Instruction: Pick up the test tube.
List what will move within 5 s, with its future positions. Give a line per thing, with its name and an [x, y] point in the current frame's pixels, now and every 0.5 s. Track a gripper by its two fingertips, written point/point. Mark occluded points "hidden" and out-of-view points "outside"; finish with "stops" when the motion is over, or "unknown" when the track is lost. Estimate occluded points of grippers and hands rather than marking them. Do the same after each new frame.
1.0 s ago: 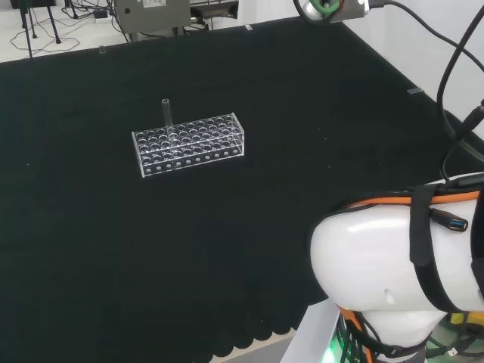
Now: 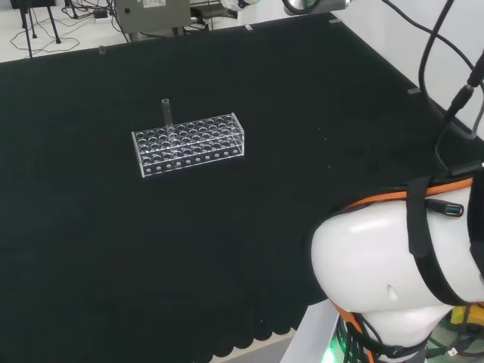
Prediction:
robot gripper: [228, 5]/[231, 0] [201, 17]/[204, 0] [175, 23]/[176, 0] [161, 35]/[159, 5] [158, 54]/[154, 23] [160, 74]/[156, 49] [164, 91]/[160, 70] [166, 104]/[163, 84] [167, 114]/[164, 95] [166, 121]/[164, 103] [164, 124]/[161, 108]

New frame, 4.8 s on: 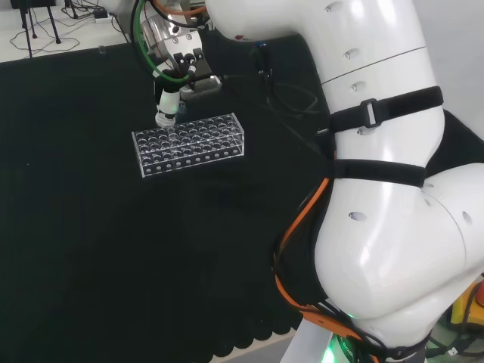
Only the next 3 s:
clear glass test tube: [170, 128] [169, 128] [168, 128] [167, 124] [165, 114] [164, 103] [166, 91]
robot gripper: [165, 125]/[163, 107] [163, 122]/[160, 108] [164, 120]/[158, 108] [165, 113]/[157, 102] [163, 104]/[155, 92] [163, 93]/[155, 81] [166, 82]/[158, 70]

